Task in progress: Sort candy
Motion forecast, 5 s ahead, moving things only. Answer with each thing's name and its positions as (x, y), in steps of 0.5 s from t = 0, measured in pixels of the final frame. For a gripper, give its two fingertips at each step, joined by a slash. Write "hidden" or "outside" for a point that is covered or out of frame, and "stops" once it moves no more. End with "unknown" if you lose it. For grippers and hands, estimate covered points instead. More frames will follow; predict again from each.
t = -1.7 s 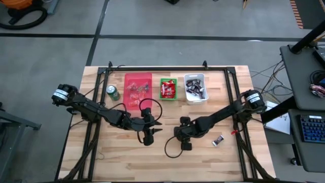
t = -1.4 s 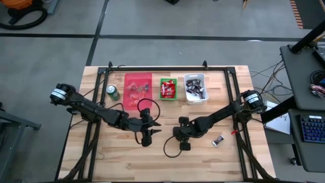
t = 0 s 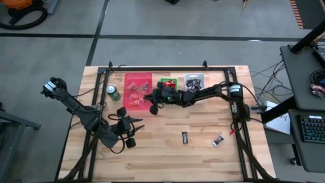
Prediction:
robot's right gripper: (145, 96)/(145, 96) (145, 99)/(147, 95) (152, 118)/(153, 113) (168, 132)/(169, 127) (186, 140)/(187, 135) (203, 142)/(205, 137) (215, 145)/(219, 141) (220, 144)/(222, 139) (219, 143)/(219, 138) (216, 143)/(216, 141) (185, 135)/(185, 135)

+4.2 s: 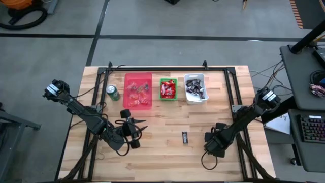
dark brown chocolate bar: (185, 138) (185, 138) (185, 138) (185, 138) (185, 138) hidden hidden hidden hidden hidden (164, 131)
robot's left gripper: (146, 121)/(148, 125) (146, 121)/(148, 125) (147, 121)/(148, 125) (147, 121)/(148, 125) (147, 121)/(149, 125) (147, 121)/(149, 125) (147, 121)/(149, 125) (147, 121)/(148, 125) (151, 127)/(152, 131) (152, 125)/(152, 129) (145, 126)/(146, 129)
robot's right gripper: (218, 144)/(218, 139) (209, 143)/(209, 142) (180, 112)/(180, 112) (188, 83)/(189, 82) (176, 101)/(179, 97) (179, 134)/(182, 130) (182, 138)/(186, 134) (182, 139)/(186, 135) (167, 136)/(168, 133) (163, 135)/(163, 134) (171, 116)/(171, 116)

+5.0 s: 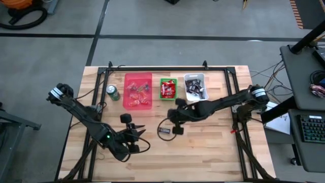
dark brown chocolate bar: (164, 131) (164, 131) (164, 131) (164, 131) (165, 125) (165, 117) (187, 90) hidden (192, 85) stops
robot's left gripper: (145, 126)/(146, 129) (146, 130)/(147, 133) (155, 130)/(156, 133) (158, 131)/(158, 134) (155, 129)/(155, 132) (144, 122)/(145, 125) (136, 112)/(137, 115) (135, 112)/(136, 115) (133, 117)/(133, 120) (128, 107)/(128, 110) (125, 106)/(125, 109)
robot's right gripper: (171, 116)/(171, 116) (168, 129)/(168, 129) (170, 131)/(170, 130) (166, 135)/(167, 128) (166, 133)/(166, 130) (163, 127)/(164, 124) (191, 87)/(194, 85) (187, 86)/(193, 82) (179, 99)/(181, 93) (179, 102)/(181, 96) (181, 102)/(182, 96)

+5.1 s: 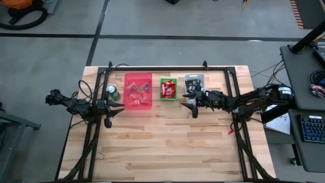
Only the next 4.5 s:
robot's left gripper: (125, 106)/(125, 109) (127, 111)/(127, 114) (129, 113)/(128, 116) stops
robot's right gripper: (181, 103)/(182, 96) (181, 102)/(182, 96) (180, 102)/(182, 95) (180, 102)/(182, 95) (180, 102)/(182, 95) (189, 100)/(192, 93) (199, 108)/(200, 101) (207, 119)/(205, 111) stops

